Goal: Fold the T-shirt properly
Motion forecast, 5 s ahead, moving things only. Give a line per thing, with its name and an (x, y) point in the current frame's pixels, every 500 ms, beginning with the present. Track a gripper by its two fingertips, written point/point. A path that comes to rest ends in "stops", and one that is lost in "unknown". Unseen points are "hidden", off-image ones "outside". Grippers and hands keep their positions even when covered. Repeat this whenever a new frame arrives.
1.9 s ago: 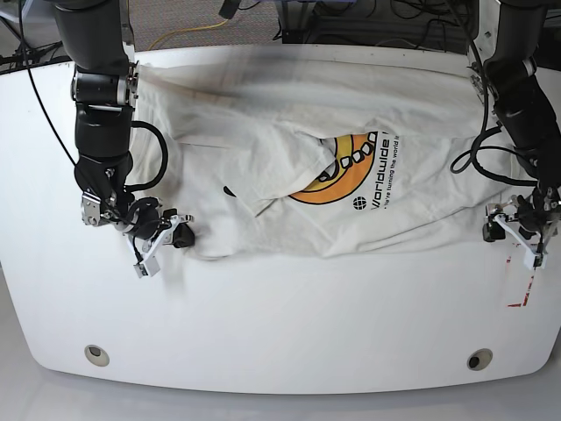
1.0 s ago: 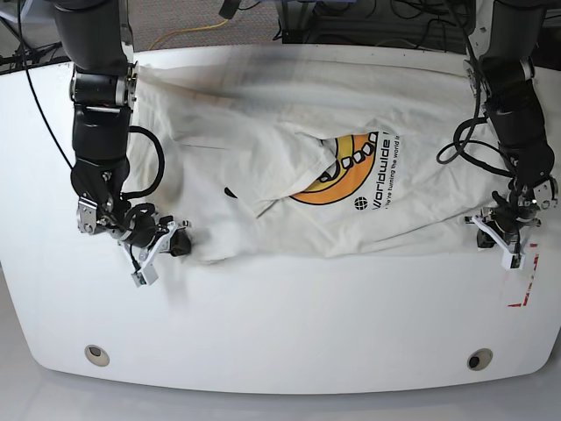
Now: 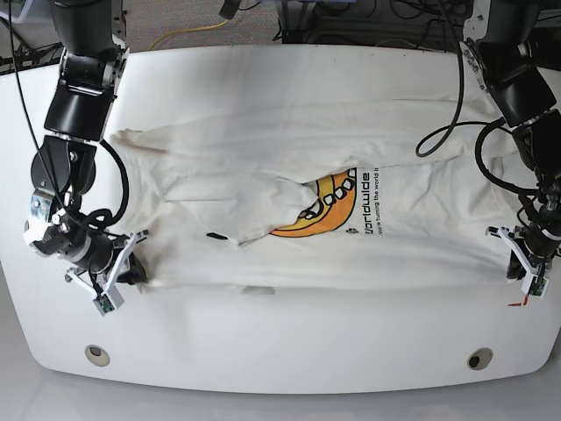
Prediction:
white printed T-shirt: (326, 200) (336, 172) (334, 153) (330, 149) stops
robot's left gripper: (516, 282)/(515, 281) (529, 215)/(528, 214) (518, 158)/(516, 158) (533, 158)/(506, 148) (528, 174)/(499, 166) (508, 141)/(482, 134) (517, 157)/(491, 150) (552, 153)/(521, 156) (535, 139)/(508, 146) (510, 154)/(493, 156) (506, 170)/(501, 169)
robot's right gripper: (140, 278)/(139, 278) (140, 223)/(139, 224) (150, 177)/(149, 178) (144, 154)/(109, 164) (191, 184)/(167, 195) (187, 170)/(172, 176) (161, 147)/(147, 153) (167, 146)/(153, 151) stops

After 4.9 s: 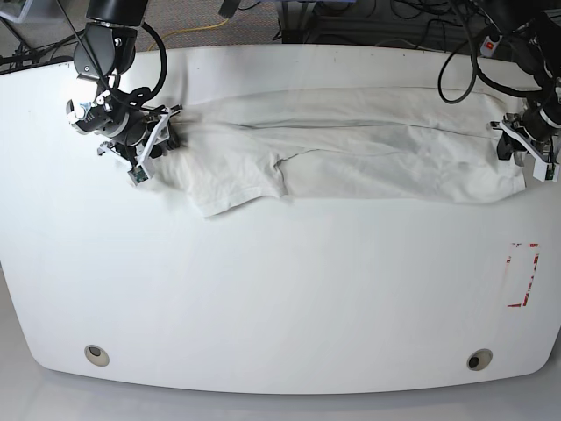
white printed T-shirt: (336, 147) (302, 150) (285, 152) (277, 152) (275, 152) (274, 148) (273, 146) (273, 146) (273, 145) (267, 156) (295, 155)
robot's left gripper: (507, 161)/(503, 161) (421, 182)/(416, 179) (340, 183)/(335, 179) (316, 193)/(289, 172) (341, 209)/(312, 187) (398, 187)/(369, 170) (393, 165)/(373, 154) (401, 166)/(388, 161) (400, 156)/(388, 152) (367, 171)/(355, 167) (352, 166)/(340, 163)
robot's right gripper: (172, 148)/(158, 154) (166, 148)/(152, 153) (166, 148)/(152, 153) (166, 148)/(152, 153) (165, 153)/(151, 158) (160, 168)/(139, 173) (109, 165)/(79, 155) (160, 161)/(133, 152) (170, 157)/(164, 156) (163, 175)/(160, 176) (259, 170)/(256, 171)

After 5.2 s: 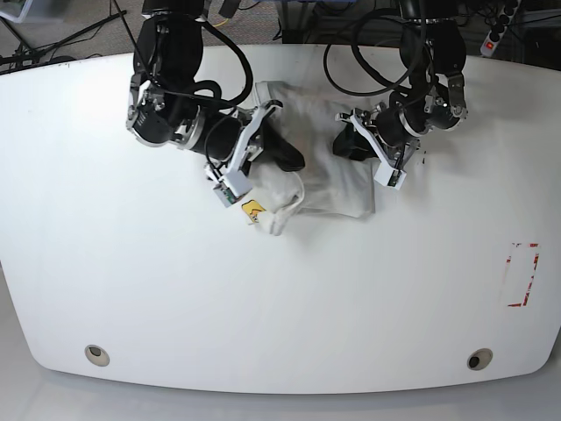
white printed T-shirt: (306, 154) (302, 157) (317, 157) (327, 154) (328, 154) (331, 156) (328, 157) (327, 158) (324, 158) (327, 162) (332, 172)
robot's left gripper: (352, 164)/(340, 160) (358, 168)/(345, 164) (459, 157)/(445, 152) (468, 158)/(455, 153) (469, 157)/(455, 152) (435, 152)/(422, 145) (373, 139)/(361, 129) (382, 127)/(371, 117) (373, 129)/(362, 118) (363, 127)/(353, 118) (399, 170)/(388, 163)
robot's right gripper: (295, 168)/(292, 170) (316, 161)/(293, 177) (377, 138)/(356, 158) (366, 154)/(343, 178) (389, 154)/(367, 176) (401, 202)/(376, 221) (327, 231)/(303, 250) (281, 232)/(273, 238) (273, 229)/(265, 235) (272, 229)/(264, 235) (254, 199)/(247, 205)

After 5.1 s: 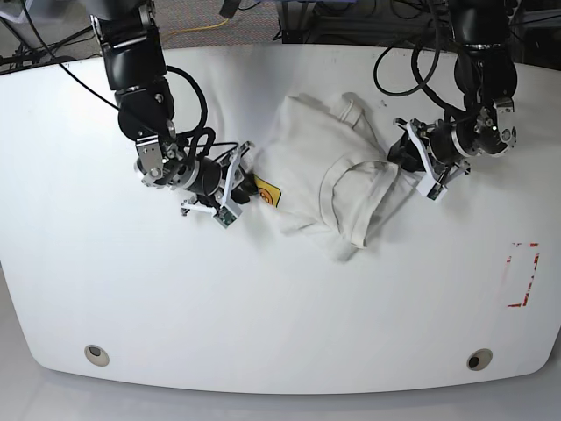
white printed T-shirt: (333, 175) (348, 163) (369, 163) (370, 164) (417, 167) (513, 153) (559, 131) stops
robot's left gripper: (403, 176)/(392, 169) (439, 207)/(427, 202) (445, 218)/(426, 207) (380, 196)/(344, 185) (395, 183)/(361, 177) (527, 160)/(497, 154) outside/(540, 170) (512, 204)/(475, 200) (457, 147)/(418, 147) (442, 50)/(403, 47) outside
robot's right gripper: (254, 191)/(247, 197) (283, 134)/(276, 141) (328, 109)/(322, 118) (284, 135)/(277, 143) (243, 157)/(235, 164) (243, 165)/(235, 172) (244, 160)/(235, 167) (225, 186)/(216, 192) (182, 157)/(173, 160) (171, 82)/(161, 84) outside

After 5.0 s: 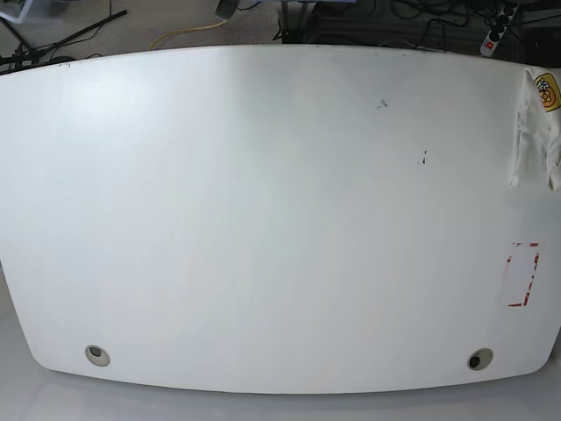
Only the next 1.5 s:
robot's right gripper: outside outside (214, 7)/(206, 7) (211, 14)/(203, 14)

